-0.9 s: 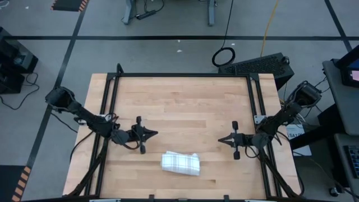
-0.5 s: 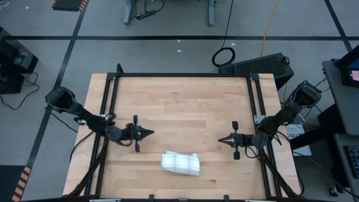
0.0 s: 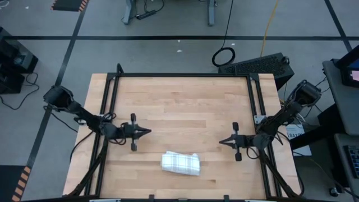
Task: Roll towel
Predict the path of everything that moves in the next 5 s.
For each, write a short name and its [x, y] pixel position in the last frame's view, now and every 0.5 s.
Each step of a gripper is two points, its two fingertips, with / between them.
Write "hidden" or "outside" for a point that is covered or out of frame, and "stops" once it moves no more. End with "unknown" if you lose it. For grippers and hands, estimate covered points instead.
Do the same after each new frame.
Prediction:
robot's left gripper: [151, 131]/[152, 131] [148, 130]/[148, 130] [144, 128]/[144, 128] [142, 127]/[142, 127] [140, 124]/[140, 125] [139, 124]/[139, 124] [140, 123]/[140, 123] [141, 121]/[141, 121] [141, 120]/[141, 121] [141, 117]/[141, 117] [142, 121]/[142, 121]
robot's right gripper: [219, 143]/[219, 143] [224, 142]/[224, 142] [228, 141]/[228, 141] [232, 142]/[232, 142] [234, 136]/[234, 136] [232, 131]/[232, 131] [230, 128]/[230, 128] [227, 125]/[227, 125] [225, 122]/[225, 122] stops

